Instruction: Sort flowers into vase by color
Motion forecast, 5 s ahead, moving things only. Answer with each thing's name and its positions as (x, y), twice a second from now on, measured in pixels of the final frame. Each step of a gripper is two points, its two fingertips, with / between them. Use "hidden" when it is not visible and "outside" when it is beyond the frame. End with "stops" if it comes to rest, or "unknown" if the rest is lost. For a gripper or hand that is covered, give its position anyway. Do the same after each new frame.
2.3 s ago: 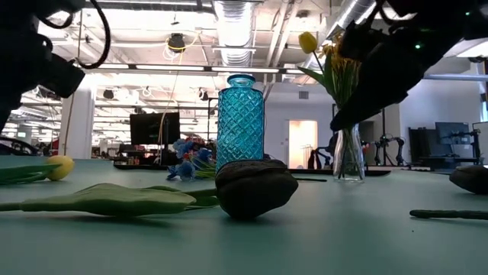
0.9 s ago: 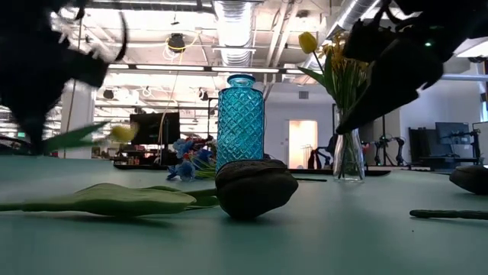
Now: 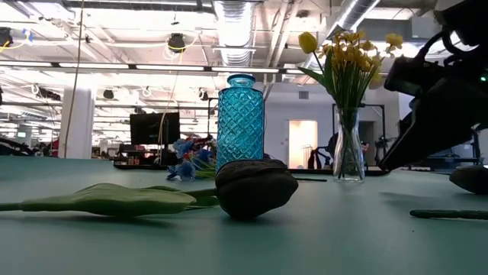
yellow tulip: hidden (338, 11) (340, 21) (336, 27) (332, 33) (328, 39) (329, 40) (329, 43) (332, 53) (335, 64) (335, 70)
robot's left gripper: outside outside outside (339, 14)/(339, 14) (333, 32)/(333, 32) (327, 41)/(327, 41) (328, 38)/(328, 38) (327, 41)/(327, 41) (333, 37)/(333, 37) (342, 54)/(342, 54) (341, 64)/(341, 64)
robot's right gripper: (381, 167)/(378, 169) (378, 167)/(375, 169) (382, 161)/(377, 167) (380, 159)/(375, 165) (380, 158)/(375, 165) stops

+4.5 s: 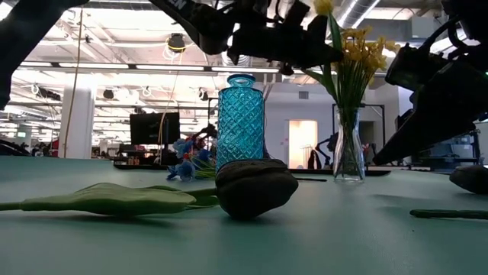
yellow tulip: (335, 64) (335, 70) (336, 77) (338, 83) stops
robot's left gripper: (342, 54)/(342, 54) (341, 64)/(341, 64) (325, 68)/(333, 64) (312, 59)/(319, 54) (264, 58)/(267, 56) (212, 28)/(213, 19) (186, 41)/(181, 31) (186, 42)/(181, 36) (186, 39)/(182, 33) (186, 42)/(180, 35) (186, 37)/(178, 31)
robot's right gripper: (379, 156)/(373, 164) (378, 156)/(373, 164) (377, 154)/(372, 163) (377, 154)/(373, 163) (380, 131)/(364, 148) (367, 78)/(349, 116) (391, 53)/(388, 110) (389, 5)/(389, 83) outside outside outside

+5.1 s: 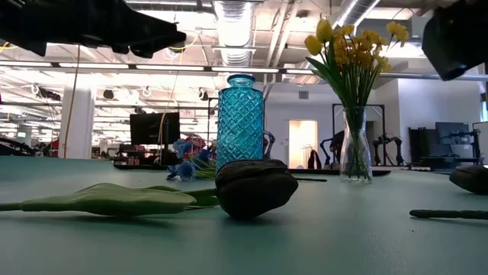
blue flower bunch: (451, 215) (452, 216) (454, 218) (454, 218) (454, 218) (454, 218) (453, 196) (450, 167) (412, 76) (328, 32) (311, 12)
robot's left gripper: (185, 36)/(177, 30) (185, 33)/(177, 28) (186, 34)/(178, 30) (186, 46)/(179, 43) (186, 46)/(179, 42) (186, 46)/(179, 42) (186, 47)/(179, 42) (186, 46)/(179, 42) (186, 45)/(179, 40) (185, 54)/(178, 45) (185, 55)/(178, 50)
robot's right gripper: outside outside outside outside outside outside outside outside (386, 88)/(384, 87) (288, 16)/(286, 14) (278, 26)/(276, 25)

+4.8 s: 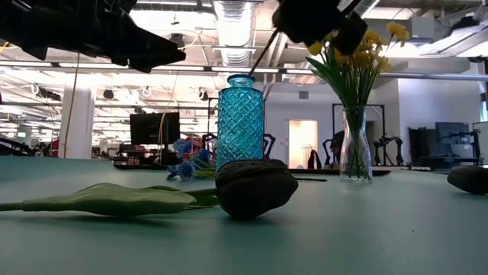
blue flower bunch: (311, 12) (311, 12) (311, 12) (311, 12) (310, 11) (303, 15) (277, 8) hidden hidden hidden hidden
robot's left gripper: (185, 56)/(178, 49) (194, 38)/(185, 21) (257, 47)/(256, 28) (276, 44)/(274, 25) (276, 37)/(275, 34) (277, 34)/(277, 34) (263, 31)/(263, 30) outside outside outside outside
robot's right gripper: (278, 25)/(276, 24) (279, 21)/(277, 19) (278, 24)/(277, 22) (278, 22)/(277, 21) (278, 22)/(277, 20) (283, 36)/(274, 29) (294, 49)/(278, 23) (345, 81)/(338, 64) (316, 44)/(325, 36) (259, 13)/(256, 25) outside

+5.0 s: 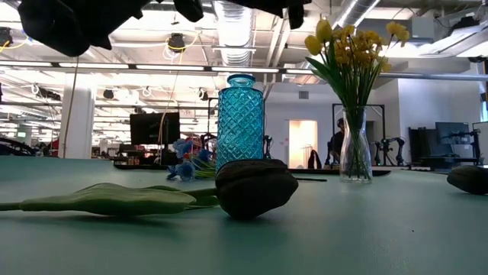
blue flower bunch: hidden (204, 3) (207, 6) (215, 14) (228, 23) (227, 20) (225, 15) hidden hidden (236, 23) (238, 25)
robot's right gripper: outside outside outside (209, 11)/(210, 14) (219, 32)/(220, 34) (220, 35)/(225, 42) (264, 6)/(270, 30) outside outside outside/(289, 5) outside/(282, 14)

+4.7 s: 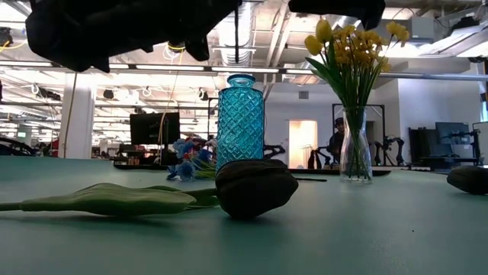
blue flower bunch: (236, 23) (239, 26) (241, 29) (243, 32) (228, 38) (213, 44) (225, 51) stops
blue textured glass vase: (240, 131) (240, 131) (240, 131) (240, 131) (232, 131) (224, 131) (226, 130) stops
robot's left gripper: outside outside (244, 16)/(244, 16) (246, 25)/(246, 25) (249, 51)/(247, 47) (218, 80)/(209, 76) (213, 78)/(203, 73) (207, 98)/(198, 96) (198, 116)/(193, 118) (229, 114)/(227, 114) (267, 148)/(263, 151)
robot's right gripper: outside/(287, 8) outside/(282, 15) outside/(281, 13) outside/(281, 13) outside/(281, 13) outside/(280, 12) outside/(280, 14) outside/(281, 14) outside/(281, 15) outside/(282, 17) (295, 14)/(298, 35)

